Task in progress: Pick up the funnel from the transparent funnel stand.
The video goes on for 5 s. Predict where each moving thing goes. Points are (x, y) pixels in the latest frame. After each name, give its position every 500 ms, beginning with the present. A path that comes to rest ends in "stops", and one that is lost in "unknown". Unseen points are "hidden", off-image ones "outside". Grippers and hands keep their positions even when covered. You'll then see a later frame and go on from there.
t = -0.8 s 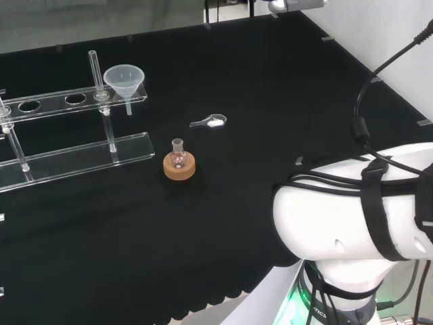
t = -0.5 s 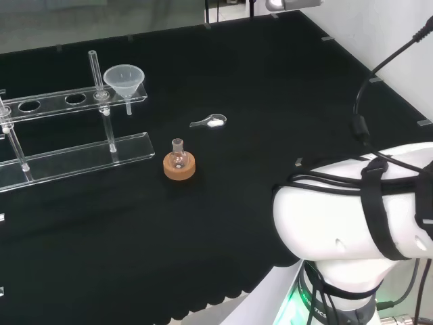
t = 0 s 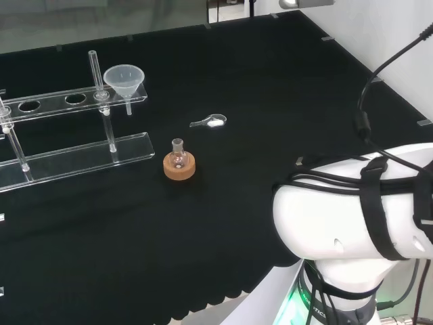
robot's hand: outside outside outside outside (141, 9) (115, 19) (113, 39) (118, 56) (115, 62) (105, 68) (108, 72)

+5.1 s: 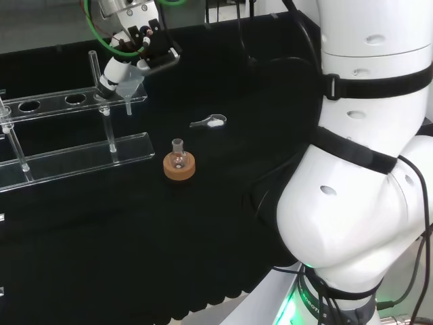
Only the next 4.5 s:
translucent plastic funnel: (124, 84) (124, 84) (124, 84) (124, 84) (124, 84) (124, 84) (124, 84) (122, 71) (125, 54) (133, 47)
robot's hand: (108, 72) (105, 72) (108, 76) (110, 79) (113, 81) (118, 82) (120, 82) (120, 72) (125, 53) (135, 47)

